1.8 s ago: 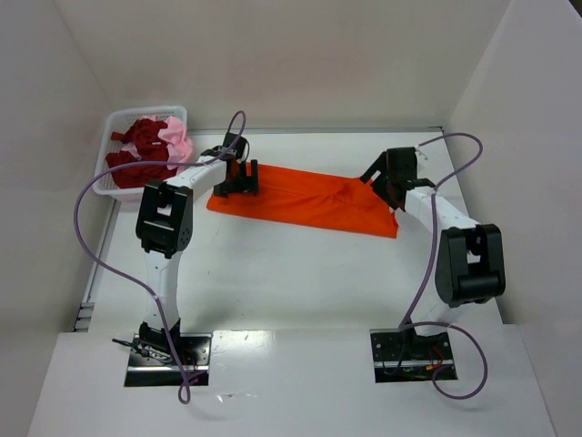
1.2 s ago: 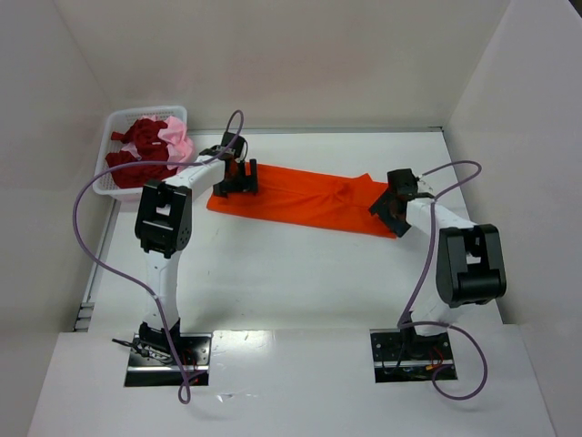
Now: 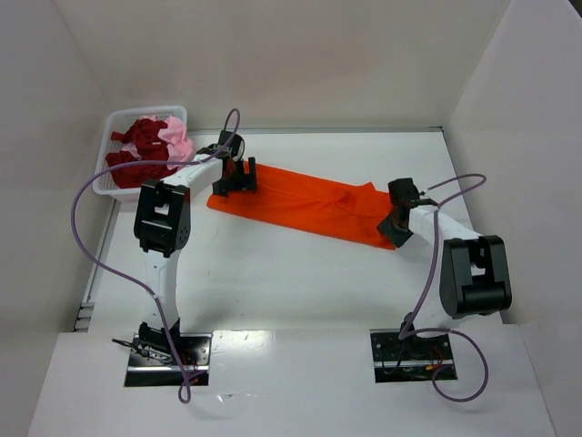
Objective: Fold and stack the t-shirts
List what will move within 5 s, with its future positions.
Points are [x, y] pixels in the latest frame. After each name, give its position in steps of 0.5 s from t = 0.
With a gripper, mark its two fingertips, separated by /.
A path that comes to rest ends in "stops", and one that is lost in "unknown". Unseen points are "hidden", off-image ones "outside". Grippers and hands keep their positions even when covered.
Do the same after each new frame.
robot's left gripper: [228, 195]/[254, 192] [228, 195]/[254, 192] [229, 195]/[254, 192] [229, 195]/[254, 192] [230, 194]/[255, 191] [230, 193]/[255, 190] [230, 193]/[255, 190] [228, 175]/[254, 176] [233, 173]/[255, 188] [248, 170]/[260, 192] [261, 178]/[267, 201]
robot's right gripper: [384, 235]/[392, 243] [388, 229]/[398, 238] [386, 227]/[395, 235] [390, 234]/[390, 234] [392, 240]/[392, 240] [390, 249]/[390, 249] [383, 242]/[400, 261] [377, 194]/[394, 215] [352, 210]/[369, 230] [348, 207]/[366, 229] [357, 213]/[374, 236]

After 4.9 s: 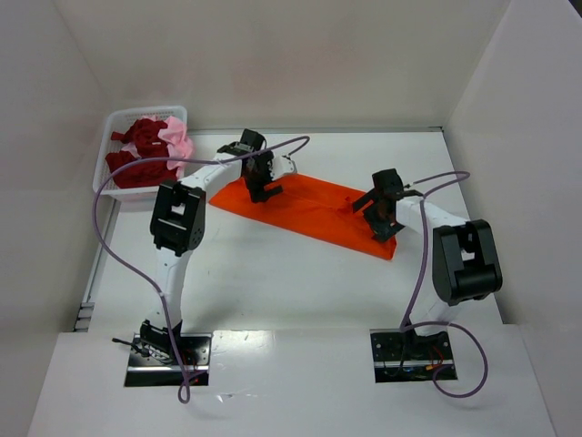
orange t-shirt: [304, 209] [302, 209] [299, 210] [297, 215] [296, 222] [296, 228] [295, 231] [296, 229] stops
robot's left gripper: [260, 178]/[266, 201] [261, 180]/[267, 203] [257, 199]/[264, 220] [265, 226]/[273, 246] [255, 228]/[277, 242] [258, 245]/[283, 257] [270, 252]/[296, 262] [273, 233]/[300, 242] [257, 253]/[284, 261] [262, 264]/[288, 274] [267, 270]/[293, 280]
robot's right gripper: [357, 213]/[374, 236] [356, 213]/[373, 235] [356, 197]/[373, 217] [352, 176]/[370, 194] [351, 173]/[371, 188] [344, 165]/[364, 180] [317, 153]/[338, 165] [316, 136]/[340, 146] [315, 171]/[340, 179] [310, 180]/[335, 188] [303, 168]/[327, 175]

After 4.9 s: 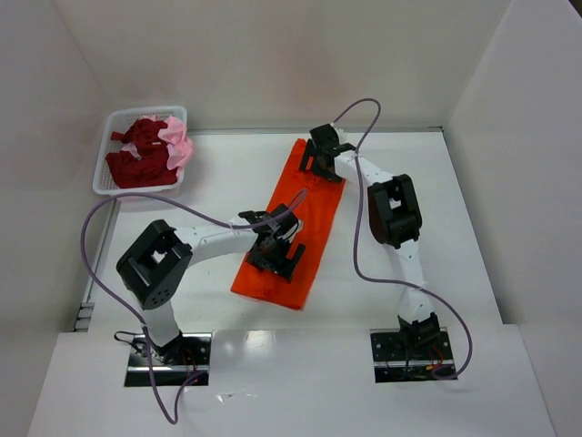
robot's left gripper: [264, 270]/[290, 281] [279, 270]/[304, 280] [289, 270]/[314, 281] [263, 212]/[294, 217] [226, 209]/[259, 207] [229, 214]/[261, 212] [233, 215]/[264, 213] [231, 216]/[263, 214] [232, 215]/[263, 213] [253, 217]/[282, 218] [262, 243]/[288, 244]
robot's right gripper: [306, 171]/[330, 179] [295, 162]/[318, 169] [290, 162]/[314, 168] [299, 148]/[323, 154] [294, 165]/[311, 168] [292, 168]/[300, 169] [280, 173]/[289, 173] [287, 180]/[298, 180] [277, 165]/[297, 167] [317, 159]/[342, 164] [334, 223]/[357, 235]

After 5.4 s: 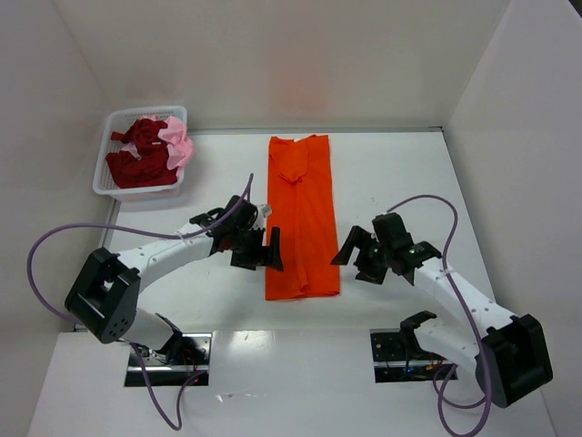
orange t-shirt: [301, 219] [301, 219] [301, 219] [301, 219] [301, 219] [301, 219] [301, 220] [300, 222] [300, 216] [301, 202] [302, 194]
robot's left gripper: [257, 268]/[282, 269] [252, 286]/[277, 282] [251, 294]/[277, 289] [256, 295]/[280, 289] [260, 298]/[281, 291] [265, 297]/[280, 292] [272, 297]/[273, 297] [271, 299]/[271, 299] [270, 284]/[270, 284] [271, 234]/[271, 234] [273, 213]/[273, 213]
robot's right gripper: [333, 262]/[355, 276] [333, 279]/[352, 291] [333, 282]/[350, 293] [331, 280]/[345, 288] [331, 281]/[343, 288] [327, 283]/[337, 288] [333, 286]/[333, 286] [332, 284]/[332, 284] [329, 277]/[329, 277] [336, 226]/[336, 226] [326, 206]/[326, 206]

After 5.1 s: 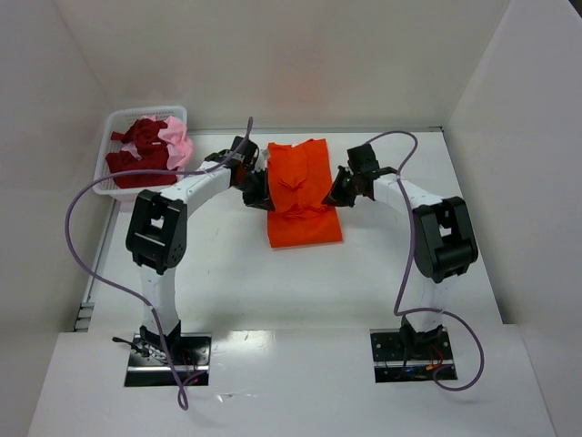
robot's left gripper: [274, 210]/[274, 210] [271, 193]/[275, 193] [267, 190]/[276, 188] [250, 182]/[267, 176] [251, 197]/[270, 193] [264, 197]/[273, 194] [267, 190]/[279, 185] [259, 184]/[277, 177] [256, 215]/[276, 210] [257, 226]/[278, 220] [259, 227]/[279, 222]
robot's right gripper: [324, 202]/[324, 202] [323, 184]/[323, 184] [318, 181]/[326, 186] [326, 161]/[334, 167] [335, 172]/[338, 173] [313, 187]/[313, 187] [307, 170]/[307, 170] [329, 166]/[342, 172] [335, 205]/[357, 214] [329, 212]/[347, 218] [334, 221]/[345, 225]

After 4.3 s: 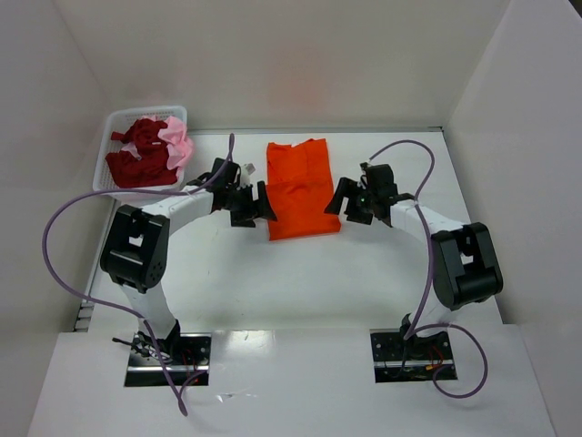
robot's left gripper: [256, 225]/[276, 219] [259, 228]/[280, 222] [260, 230]/[280, 224] [251, 228]/[272, 222] [247, 235]/[266, 229] [256, 238]/[270, 233] [264, 236]/[264, 236] [263, 239]/[263, 239] [264, 230]/[264, 230] [269, 182]/[269, 182] [269, 169]/[269, 169]
robot's right gripper: [326, 210]/[347, 217] [334, 218]/[348, 224] [335, 227]/[336, 227] [319, 233]/[319, 233] [328, 228]/[329, 228] [327, 228]/[327, 228] [326, 229]/[326, 229] [331, 238]/[331, 238] [338, 226]/[338, 226] [341, 180]/[341, 180] [334, 161]/[334, 161]

